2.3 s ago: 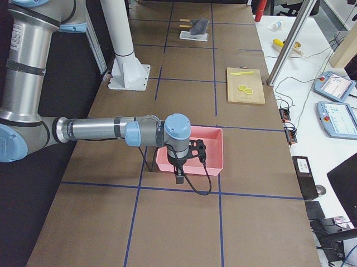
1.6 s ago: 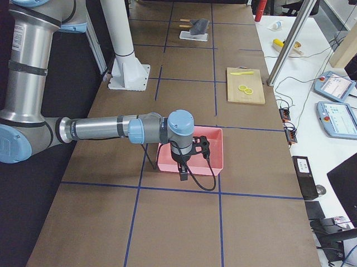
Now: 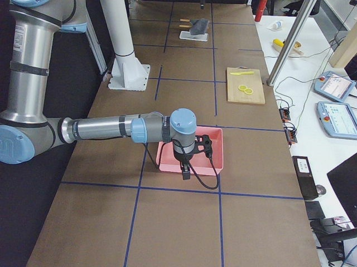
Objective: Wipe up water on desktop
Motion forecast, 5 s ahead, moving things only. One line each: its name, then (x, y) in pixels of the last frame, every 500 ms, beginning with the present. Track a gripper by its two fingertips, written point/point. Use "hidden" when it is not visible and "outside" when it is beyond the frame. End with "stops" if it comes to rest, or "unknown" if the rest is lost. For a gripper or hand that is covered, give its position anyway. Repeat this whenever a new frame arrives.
gray and pink cloth: (199, 27) (199, 27) (199, 27) (199, 27) (199, 26) (199, 26) (202, 27) (205, 27) (205, 28) (200, 32) (195, 36)
robot's left gripper: (203, 5)/(201, 10) (201, 12)/(200, 17) (201, 17)/(200, 22) (201, 19)/(201, 24) (201, 22)/(201, 23) (201, 22)/(201, 22) (203, 18)/(203, 19) (207, 16)/(207, 17) (205, 24)/(206, 24) (199, 29)/(200, 29) (195, 32)/(196, 32)
robot's right gripper: (182, 158)/(185, 177) (182, 158)/(185, 177) (182, 158)/(185, 177) (182, 158)/(185, 176) (182, 158)/(186, 176) (182, 157)/(186, 176) (183, 153)/(187, 172) (186, 144)/(192, 162) (193, 127)/(205, 139) (200, 103)/(214, 111) (201, 75)/(215, 82)

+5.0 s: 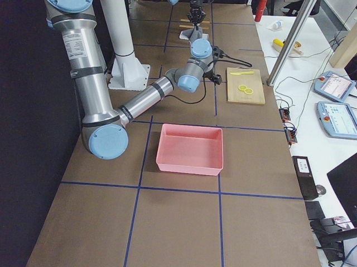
gray and pink cloth: (195, 36) (195, 37) (196, 39) (196, 40) (195, 42) (194, 44) (192, 45) (193, 56) (195, 66) (197, 72) (199, 79)
robot's left gripper: (195, 32)/(196, 32) (194, 33)/(195, 33) (196, 34)/(197, 34) (196, 35)/(197, 35) (192, 37)/(193, 37) (191, 38)/(192, 38) (191, 37)/(192, 37) (188, 35)/(196, 35) (191, 31)/(198, 32) (195, 24)/(195, 28) (196, 7)/(193, 12)
robot's right gripper: (201, 76)/(215, 83) (192, 55)/(205, 61) (185, 48)/(197, 53) (184, 48)/(196, 53) (184, 49)/(195, 54) (185, 50)/(193, 53) (188, 52)/(188, 53) (190, 57)/(190, 57) (195, 65)/(195, 65) (195, 70)/(195, 70) (195, 77)/(195, 77)

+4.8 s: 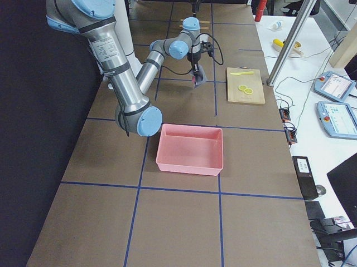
gray and pink cloth: (199, 77) (199, 83) (197, 87) (195, 90) (192, 93) (192, 87) (191, 82) (190, 85) (189, 90) (188, 95) (191, 89)
robot's left gripper: (197, 13)/(194, 19) outside/(192, 3) outside stops
robot's right gripper: (195, 74)/(195, 74) (194, 81)/(194, 82) (193, 84)/(193, 84) (189, 92)/(189, 93) (186, 87)/(186, 87) (186, 67)/(186, 67) (184, 70)/(184, 71) (180, 94)/(180, 94) (177, 113)/(177, 113) (184, 94)/(184, 94) (186, 71)/(186, 71)

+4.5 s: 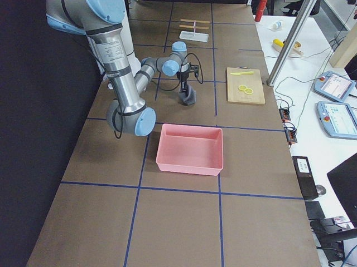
gray and pink cloth: (187, 96) (191, 88) (194, 80) (199, 83) (206, 100) (202, 118) (195, 135) (195, 145) (195, 155) stops
robot's right gripper: (185, 92)/(185, 92) (186, 70)/(186, 70) (188, 70)/(188, 70) (198, 77)/(198, 77) (205, 92)/(205, 92) (199, 119)/(199, 119) (191, 130)/(191, 130) (191, 135)/(191, 136) (189, 139)/(191, 153) (175, 162)/(177, 181) (173, 166)/(174, 185)

